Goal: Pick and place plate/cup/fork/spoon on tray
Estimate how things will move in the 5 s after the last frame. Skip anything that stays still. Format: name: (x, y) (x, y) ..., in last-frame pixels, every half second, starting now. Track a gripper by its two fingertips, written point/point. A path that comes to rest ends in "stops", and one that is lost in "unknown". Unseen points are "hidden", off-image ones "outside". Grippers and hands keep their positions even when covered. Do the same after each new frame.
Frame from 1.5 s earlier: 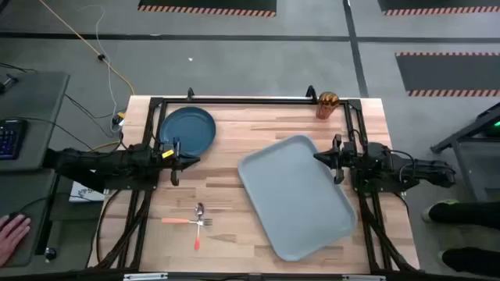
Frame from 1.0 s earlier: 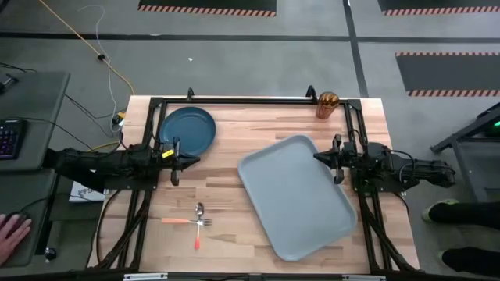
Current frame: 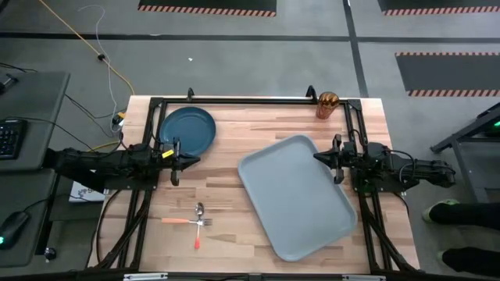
robot's left gripper: (200, 160)/(200, 160) (200, 160)/(200, 160) (200, 160)/(200, 160) (200, 160)/(200, 160) (200, 160)/(200, 160) (200, 160)/(200, 160) (200, 159)/(200, 160) (199, 133)/(202, 137) (199, 147)/(206, 153) (195, 148)/(203, 154) (199, 153)/(200, 154)

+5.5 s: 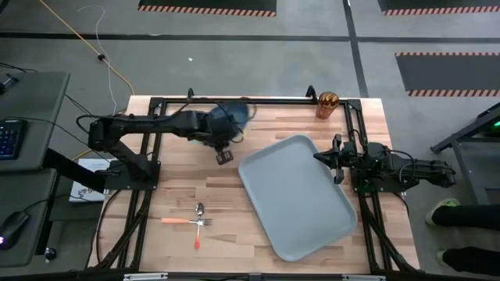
blue plate: (223, 123) (270, 168) (286, 180) (296, 189) stops
robot's left gripper: (227, 143)/(227, 143) (259, 190)/(259, 190) (279, 205)/(279, 205) (278, 208)/(277, 210) (281, 203)/(277, 211) (263, 166)/(261, 176) (249, 146)/(249, 157) (209, 128)/(210, 136) stops
robot's right gripper: (313, 156)/(313, 156) (313, 156)/(313, 156) (313, 156)/(313, 156) (313, 156)/(313, 156) (313, 156)/(313, 156) (313, 156)/(313, 156) (313, 156)/(313, 156) (313, 156)/(313, 156) (340, 120)/(340, 120) (317, 95)/(318, 95) (327, 101)/(336, 104)

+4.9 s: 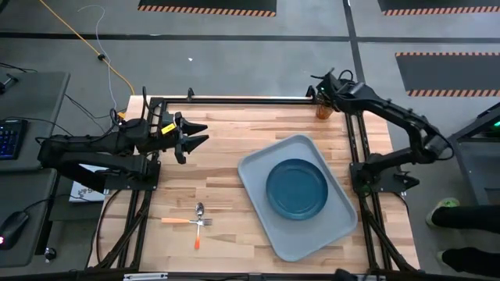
amber cup: (327, 105) (327, 105) (327, 105) (317, 113) (308, 121) (299, 137) (299, 146) (299, 146) (304, 146) (302, 148) (302, 151)
robot's right gripper: (331, 103)/(340, 105) (335, 102)/(344, 107) (329, 105)/(338, 109) (331, 108)/(335, 110) (322, 100)/(322, 100) (308, 135)/(308, 135) (306, 145)/(306, 145) (308, 140)/(308, 140) (313, 142)/(313, 142) (310, 145)/(310, 145) (310, 147)/(312, 147)

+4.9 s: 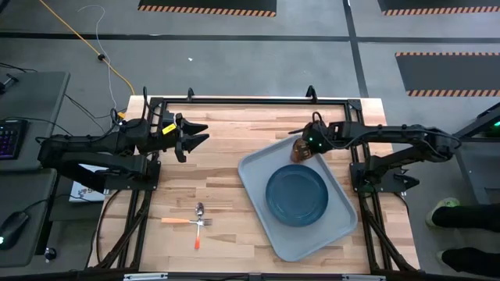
robot's left gripper: (208, 127)/(209, 135) (208, 127)/(209, 135) (208, 128)/(209, 136) (208, 127)/(209, 136) (208, 127)/(209, 136) (208, 128)/(210, 136) (206, 161)/(208, 168) (183, 213)/(184, 223) (188, 218)/(197, 220) (194, 213)/(204, 213) (194, 215)/(204, 215)
robot's right gripper: (310, 147)/(311, 147) (308, 140)/(313, 139) (285, 137)/(293, 131) (281, 156)/(287, 147) (299, 157)/(304, 151) (299, 152)/(300, 142) (299, 150)/(300, 141) (299, 152)/(300, 143) stops

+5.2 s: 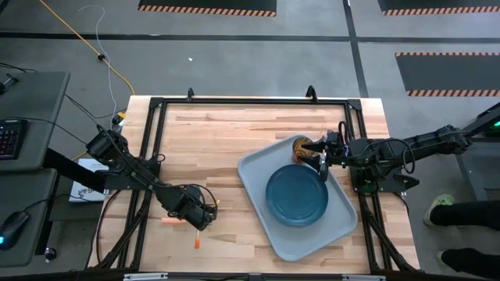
spoon with orange handle: (198, 226) (198, 224) (199, 220) (199, 220) (199, 220) (199, 220) (199, 220) (199, 220) (199, 220) (200, 220) (217, 197)
robot's left gripper: (194, 214)/(204, 215) (196, 213)/(200, 213) (195, 200)/(195, 200) (201, 200)/(205, 201) (203, 191)/(211, 199) (209, 189)/(212, 199) (211, 192)/(211, 202) (208, 195)/(204, 205) (209, 198)/(206, 206) (208, 203)/(208, 204) (216, 182)/(216, 182)

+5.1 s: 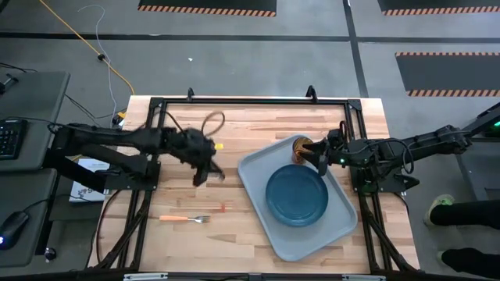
spoon with orange handle: (222, 191) (237, 183) (251, 174) (261, 169) (263, 169) (280, 164) (302, 191) (298, 172) (293, 141) (292, 125) (286, 118)
robot's left gripper: (220, 172)/(220, 172) (243, 145)/(243, 145) (252, 150)/(252, 150) (255, 149)/(255, 149) (254, 149)/(254, 149) (242, 131)/(244, 138) (232, 119)/(235, 128) (251, 132)/(251, 139) (268, 154)/(268, 156) (267, 138)/(268, 140) (267, 136)/(267, 138)
robot's right gripper: (299, 152)/(302, 146) (273, 163)/(276, 154) (259, 169)/(264, 160) (256, 163)/(259, 158) (257, 165)/(257, 165) (273, 161)/(273, 161) (302, 192)/(302, 192) (298, 165)/(298, 165) (290, 134)/(290, 134) (293, 119)/(293, 119) (283, 114)/(283, 114)

